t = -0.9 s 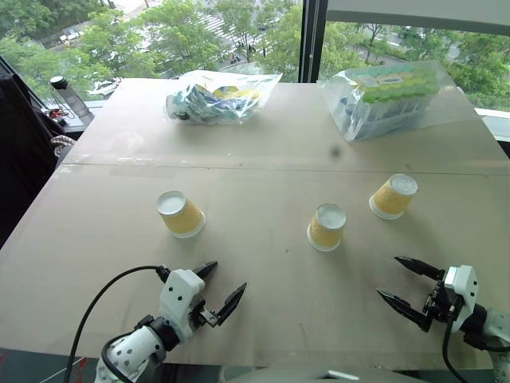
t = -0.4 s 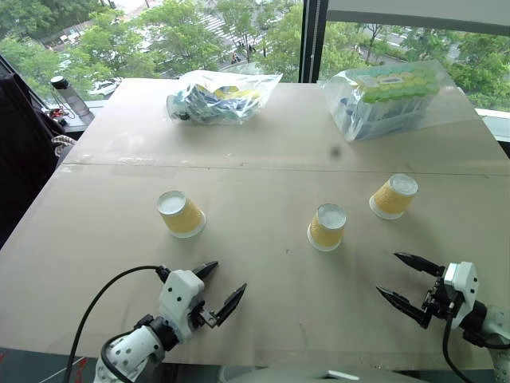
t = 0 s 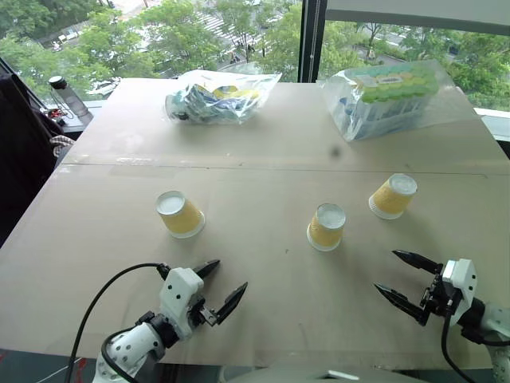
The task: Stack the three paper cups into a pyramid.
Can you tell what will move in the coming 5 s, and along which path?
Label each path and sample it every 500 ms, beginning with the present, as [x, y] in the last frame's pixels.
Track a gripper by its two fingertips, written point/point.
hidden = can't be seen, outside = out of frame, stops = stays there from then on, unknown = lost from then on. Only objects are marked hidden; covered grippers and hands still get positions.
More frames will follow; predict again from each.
yellow paper cup: [327, 227] [327, 227] [326, 228] [295, 201] [286, 191] [284, 190] [284, 190] [284, 190] [284, 190] [279, 190] [279, 190]
yellow paper cup: [393, 196] [393, 196] [393, 196] [386, 194] [386, 194] [387, 194] [387, 194] [370, 195] [328, 199] [312, 191] [313, 192]
left gripper: [220, 260]/[248, 282] [245, 240]/[259, 282] [241, 228]/[254, 274] [225, 209]/[250, 237] [226, 209]/[256, 232] [257, 207]/[284, 239] [280, 196]/[304, 233] [274, 198]/[298, 232] [242, 216]/[271, 242] [237, 214]/[267, 238] [236, 215]/[266, 238]
right gripper: [374, 283]/[392, 251] [331, 245]/[348, 211] [314, 232]/[333, 205] [280, 203]/[300, 181] [274, 192]/[295, 167] [325, 189]/[353, 161] [360, 183]/[391, 167] [354, 184]/[382, 175] [312, 191]/[335, 180] [296, 184]/[320, 172] [298, 196]/[323, 176]

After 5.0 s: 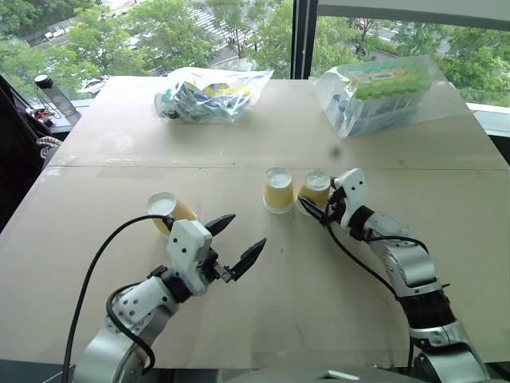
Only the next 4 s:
yellow paper cup: [173, 215] [175, 214] [177, 213] [206, 184] [256, 137] [290, 140] [304, 150] [307, 155] [307, 158]
left gripper: [236, 215]/[266, 238] [199, 212]/[234, 223] [161, 209]/[202, 209] [188, 178]/[224, 181] [242, 129]/[271, 141] [281, 130]/[303, 145] [297, 139]/[317, 156] [298, 142]/[318, 164] [293, 141]/[313, 170]
right gripper: [298, 196]/[323, 176] [312, 220]/[331, 189] [326, 243]/[339, 202] [341, 241]/[358, 202] [362, 230]/[385, 196] [368, 224]/[397, 190] [367, 225]/[397, 190] [366, 227]/[396, 192] [366, 229]/[395, 194]

